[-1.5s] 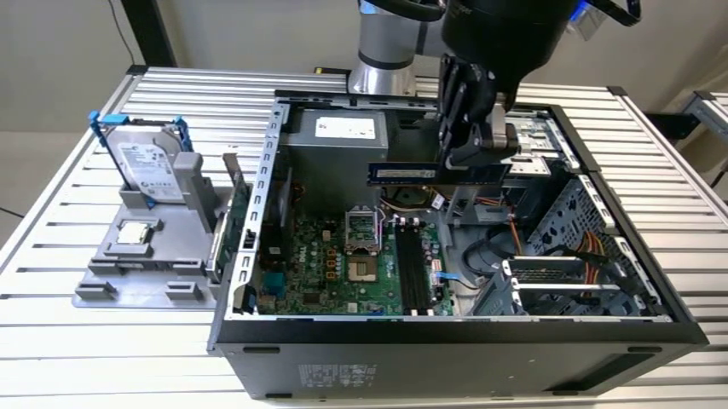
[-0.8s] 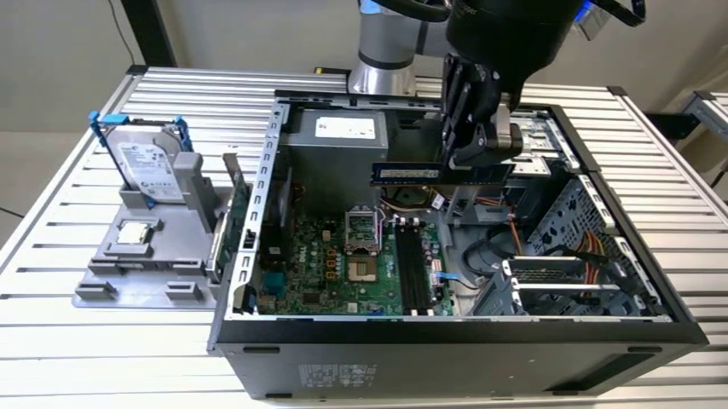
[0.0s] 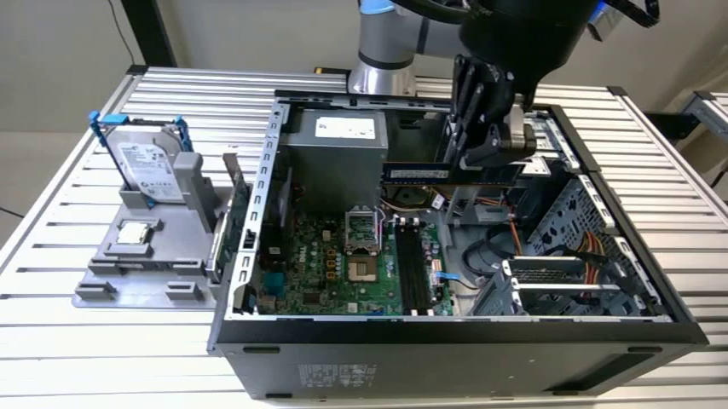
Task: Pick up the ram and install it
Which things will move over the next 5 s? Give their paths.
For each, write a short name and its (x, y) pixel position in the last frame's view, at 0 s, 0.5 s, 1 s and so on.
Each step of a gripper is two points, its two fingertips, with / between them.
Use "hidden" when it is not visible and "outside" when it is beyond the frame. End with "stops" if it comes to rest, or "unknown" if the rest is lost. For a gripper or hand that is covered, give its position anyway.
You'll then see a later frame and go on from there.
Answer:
RAM stick: (452, 174) (454, 174) (456, 173) (458, 173) (460, 173) (459, 168) (458, 160) (457, 154) (456, 148) (454, 143) (453, 140)
gripper: (457, 176)/(457, 176) (464, 176)/(464, 176) (465, 176)/(465, 176) (465, 176)/(465, 176) (465, 176)/(465, 176) (464, 172)/(464, 172) (463, 164)/(463, 164) (461, 157)/(461, 157) (460, 151)/(460, 151) (458, 146)/(458, 146) (457, 142)/(457, 142)

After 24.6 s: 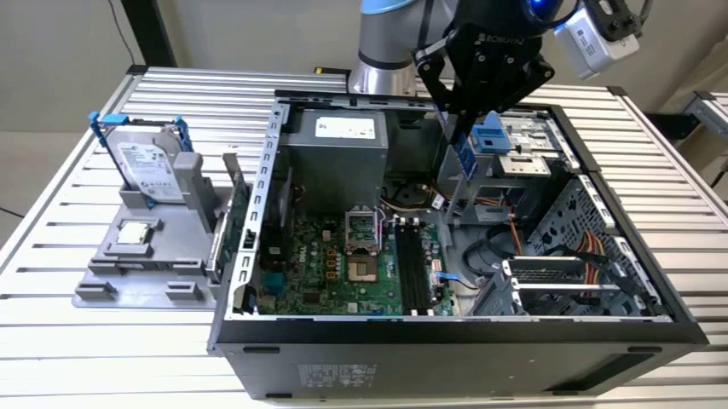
RAM stick: (455, 137) (455, 139) (454, 140) (454, 142) (454, 143) (454, 144) (453, 146) (453, 149) (453, 151) stops
gripper: (455, 138)/(455, 138) (455, 138)/(455, 138) (455, 139)/(455, 139) (454, 142)/(454, 142) (454, 145)/(454, 145) (453, 146)/(453, 146) (453, 148)/(453, 148) (452, 151)/(452, 151) (452, 153)/(452, 153) stops

